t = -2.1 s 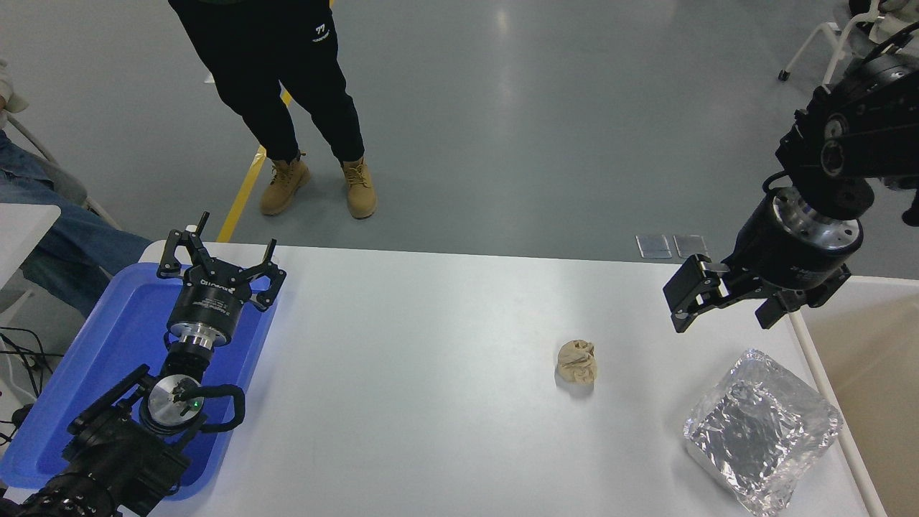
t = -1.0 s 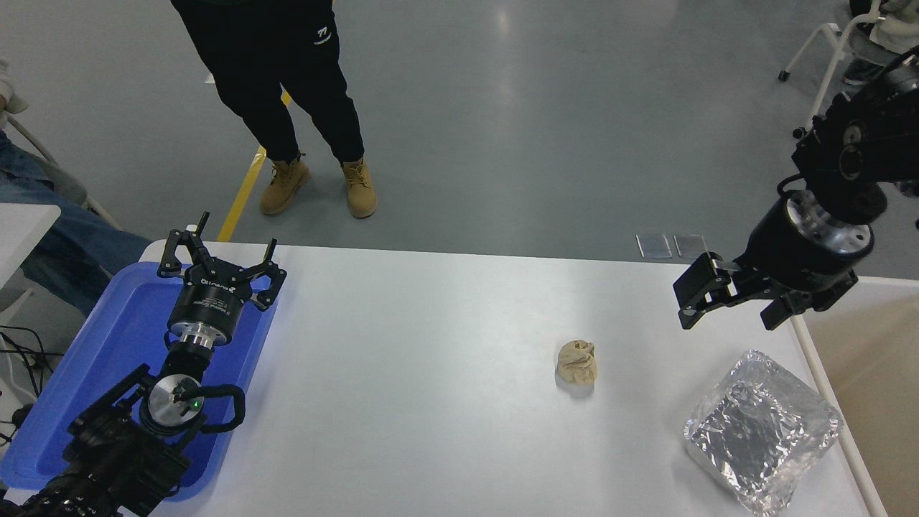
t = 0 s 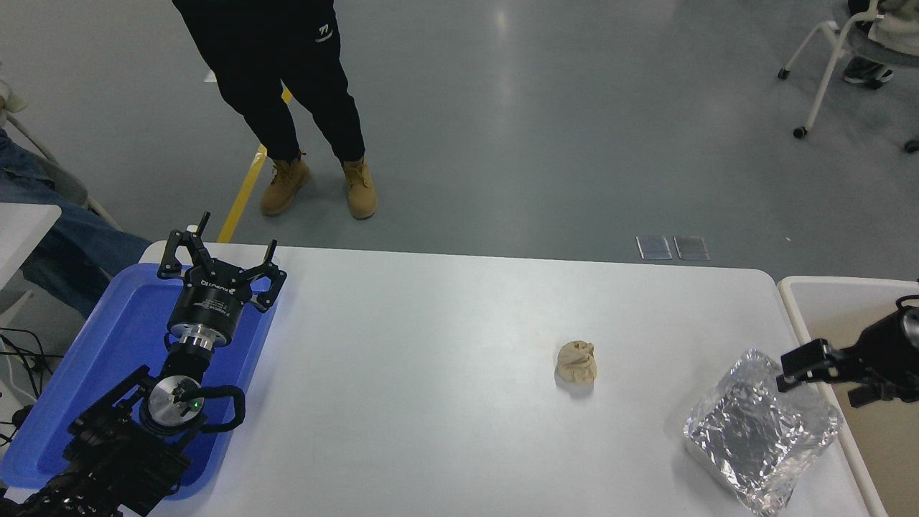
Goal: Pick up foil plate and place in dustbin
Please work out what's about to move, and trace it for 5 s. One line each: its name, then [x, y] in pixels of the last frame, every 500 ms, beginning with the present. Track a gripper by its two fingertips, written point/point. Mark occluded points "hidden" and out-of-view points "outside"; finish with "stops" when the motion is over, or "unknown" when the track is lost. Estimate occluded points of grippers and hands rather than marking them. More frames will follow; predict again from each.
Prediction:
crumpled foil plate: [761, 429] [761, 429] [761, 429] [761, 429] [761, 429] [761, 429] [754, 434] [745, 425] [756, 395] [784, 361] [811, 323]
robot's right gripper: [785, 386]/[854, 401] [784, 414]/[849, 434] [779, 425]/[841, 453] [783, 435]/[842, 469] [774, 442]/[830, 476] [779, 452]/[799, 464] [790, 454]/[790, 454] [784, 439]/[784, 439] [795, 405]/[795, 405] [823, 367]/[823, 367] [854, 318]/[854, 318]

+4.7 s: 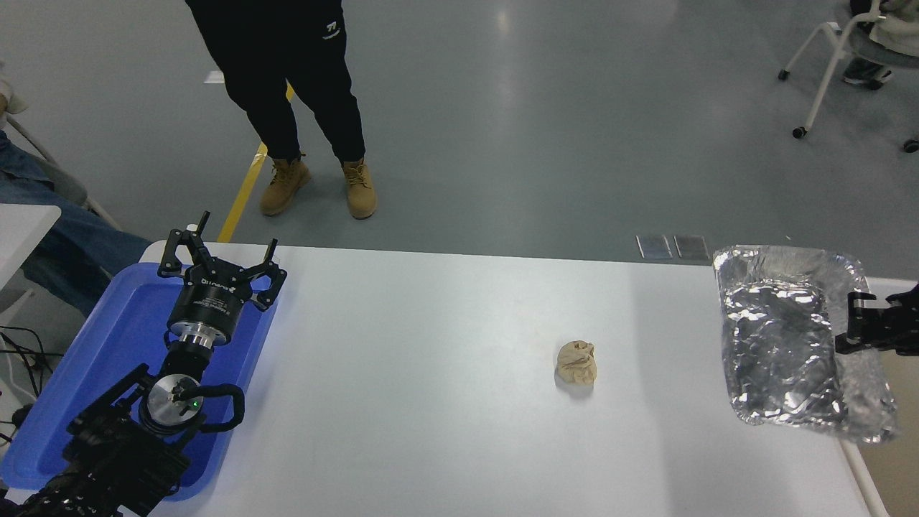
crumpled foil plate: [800, 340] [820, 309] [846, 282] [896, 269] [918, 261] [918, 293] [918, 339] [915, 370] [888, 411] hidden hidden
robot's right gripper: [838, 350]/[838, 350] [862, 292]/[862, 292] [910, 287]/[910, 287] outside outside outside outside outside outside outside [918, 340]/outside

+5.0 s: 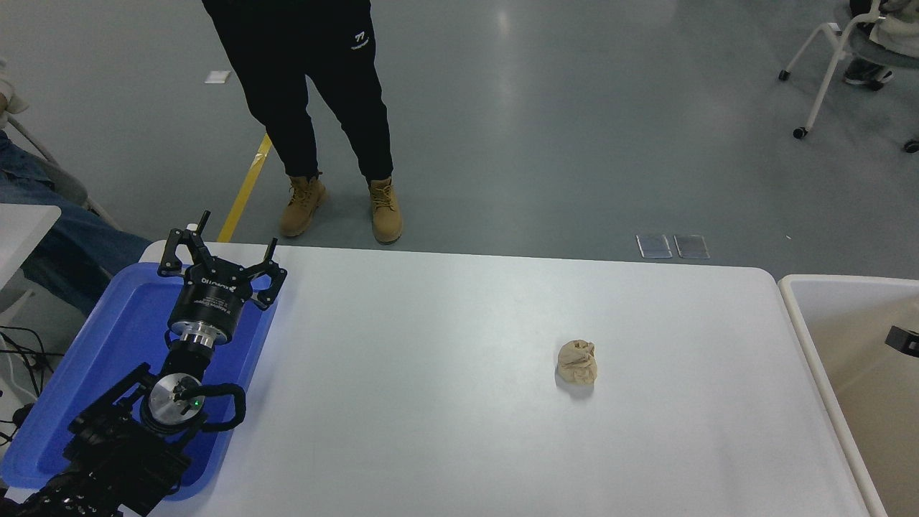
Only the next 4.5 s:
robot's right gripper: [917, 339]/outside [855, 313]/outside [801, 315]/[863, 333] [762, 309]/[824, 319] [716, 309]/[777, 311] [673, 315]/[734, 310] [656, 307]/[723, 300] [601, 311]/[674, 304] [586, 321]/[663, 314] [583, 301]/[663, 299]

